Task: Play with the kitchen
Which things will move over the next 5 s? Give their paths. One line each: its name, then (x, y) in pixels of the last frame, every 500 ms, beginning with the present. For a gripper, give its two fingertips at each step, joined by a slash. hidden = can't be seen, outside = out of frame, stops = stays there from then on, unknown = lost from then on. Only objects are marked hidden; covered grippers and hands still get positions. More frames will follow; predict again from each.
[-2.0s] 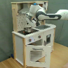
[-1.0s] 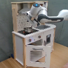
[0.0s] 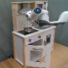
gripper: (28, 20)/(32, 25) (28, 19)/(32, 24) (26, 20)/(32, 24) (25, 22)/(30, 26) (23, 25)/(29, 28) (23, 29)/(29, 31) (24, 31)/(30, 32) (26, 34)/(31, 34) (27, 36)/(33, 36) (28, 39)/(33, 38) (28, 42)/(33, 41)

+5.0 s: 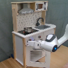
gripper: (28, 42)/(33, 41) (29, 44)/(33, 44) (29, 46)/(33, 47) (30, 47)/(34, 49) (31, 47)/(35, 50) (32, 47)/(36, 51) (33, 47)/(37, 51) (35, 48)/(39, 53) (35, 49)/(39, 55) (36, 51)/(38, 54) (37, 52)/(37, 52)

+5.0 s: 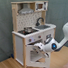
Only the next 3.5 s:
white oven door with window: (38, 56) (37, 54) (35, 53) (34, 52) stops
gripper: (37, 52)/(37, 52) (37, 50)/(37, 50) (38, 46)/(38, 46) (38, 46)/(38, 46) (36, 44)/(40, 48) (36, 43)/(39, 47) (35, 40)/(39, 44) (36, 38)/(39, 42)

